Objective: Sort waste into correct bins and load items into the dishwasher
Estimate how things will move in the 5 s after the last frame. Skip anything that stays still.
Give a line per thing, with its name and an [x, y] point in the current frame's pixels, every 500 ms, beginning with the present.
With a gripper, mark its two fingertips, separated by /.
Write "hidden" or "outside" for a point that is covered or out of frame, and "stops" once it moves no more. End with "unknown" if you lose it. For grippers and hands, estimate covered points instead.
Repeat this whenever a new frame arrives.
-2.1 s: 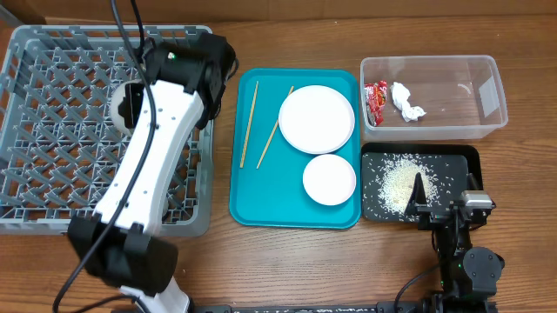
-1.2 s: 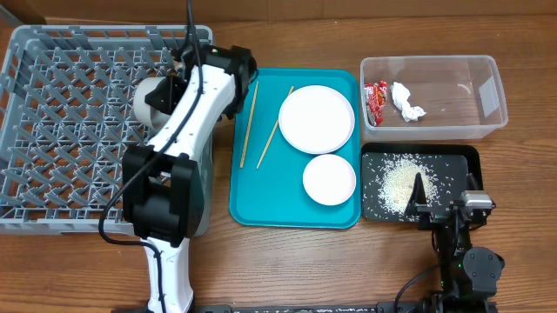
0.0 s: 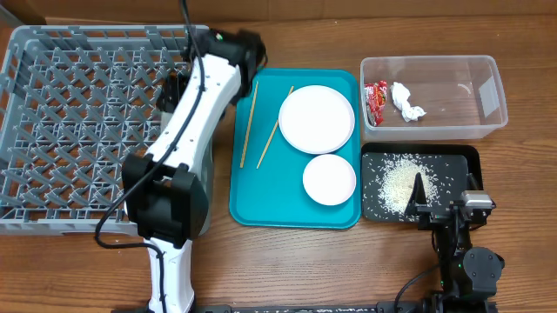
small pink bowl: [329, 179] [329, 179] [329, 179] [329, 179] [272, 142] [216, 104] [73, 115] [104, 97] [136, 101] [137, 104] [135, 105]
robot's left gripper: [160, 107]/[189, 113] [248, 116]/[274, 115] [297, 167]/[317, 170] [295, 184]/[305, 185] [278, 169]/[278, 169] [171, 102]/[171, 102] [66, 127]/[66, 127] [96, 107]/[96, 107] [129, 105]/[130, 105] [124, 110]/[124, 110] [119, 115]/[119, 115]

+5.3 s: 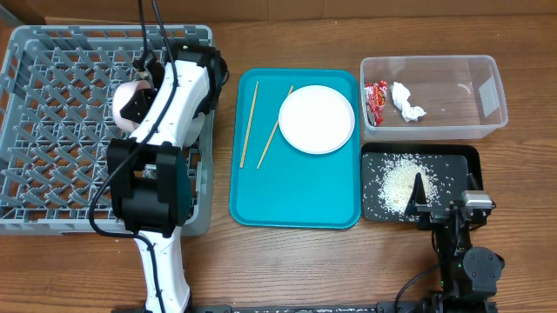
small pink bowl: [133, 106] [151, 113] [160, 119] stops
pale pink plate: [316, 119] [316, 119] [316, 119] [316, 119] [316, 119] [316, 124] [304, 125] [281, 116] [275, 121] [275, 122] [280, 131]
robot's left gripper: [124, 116]/[127, 116] [128, 112]/[154, 112] [179, 81]/[222, 75] [278, 95]/[309, 97] [269, 121]/[287, 120] [281, 127]/[286, 127] [277, 115]/[277, 115] [269, 87]/[270, 87] [256, 101]/[287, 101] [243, 143]/[262, 141] [254, 158]/[263, 156]

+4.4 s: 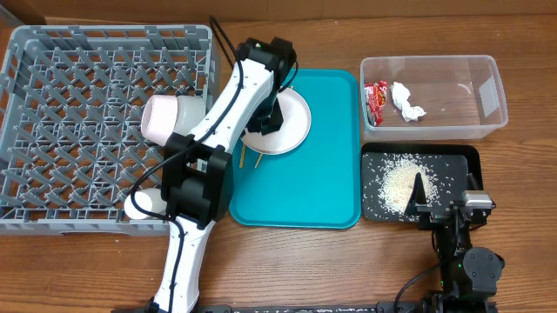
pale pink plate: [275, 121] [274, 128] [305, 145] [269, 104] [183, 81] [69, 94] [75, 90] [95, 103] [107, 120] stops
wooden chopstick: [274, 126] [272, 133] [289, 140] stops
robot's left gripper: [242, 138]/[262, 135] [251, 160]/[263, 157] [267, 155]/[268, 155] [241, 104]/[241, 104] [121, 90]/[121, 90] [44, 113]/[44, 113] [64, 94]/[64, 94] [79, 105]/[79, 105] [126, 87]/[146, 92] [210, 90]/[250, 104] [279, 127]/[301, 140]

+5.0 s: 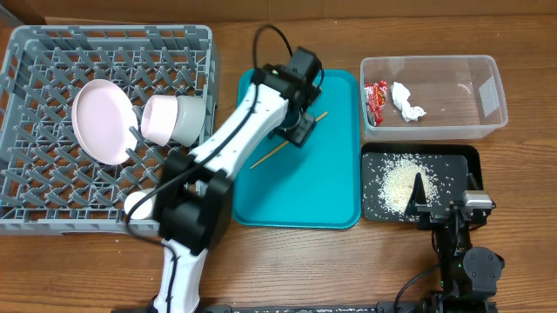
wooden chopstick: [289, 140] [290, 147] [253, 137] [185, 121] [146, 122] [133, 123] [119, 124] [126, 130] [134, 136] [139, 140] [139, 140]
robot's left gripper: [279, 127]/[301, 140] [287, 150]/[287, 150] [273, 130]/[273, 130] [161, 116]/[164, 115] [158, 117]/[159, 117] [144, 116]/[145, 116] [120, 119]/[121, 119] [129, 119]/[129, 119] [111, 125]/[157, 121] [219, 87]/[262, 92] [244, 127]/[268, 128]

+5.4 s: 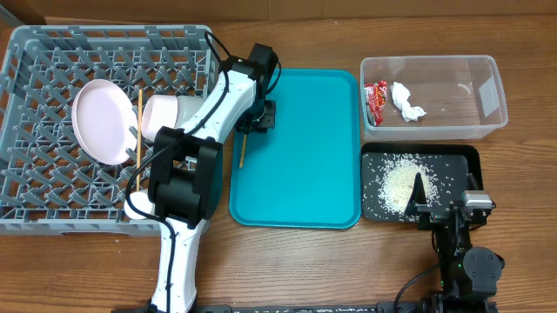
wooden chopstick: [247, 124] [247, 124] [249, 124] [246, 124] [158, 101] [122, 116] [137, 134] [140, 137] stops
robot's left gripper: [251, 130]/[259, 130] [242, 130]/[258, 131] [245, 133]/[253, 134] [244, 128]/[244, 128] [149, 99]/[149, 99] [122, 119]/[125, 119] [110, 125]/[157, 122] [85, 128]/[153, 128] [90, 178]/[161, 181] [122, 145]/[186, 155] [154, 187]/[207, 199]

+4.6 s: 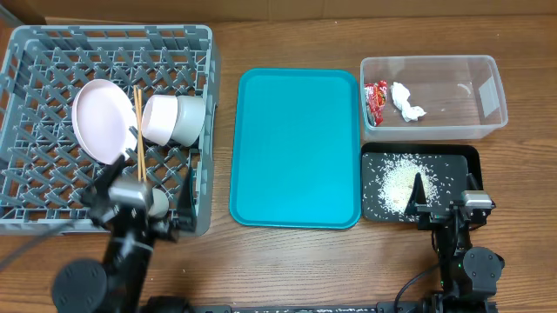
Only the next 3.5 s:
robot's left gripper: [128, 160]/[190, 171] [162, 185]/[213, 197] [177, 180]/[223, 192] stops

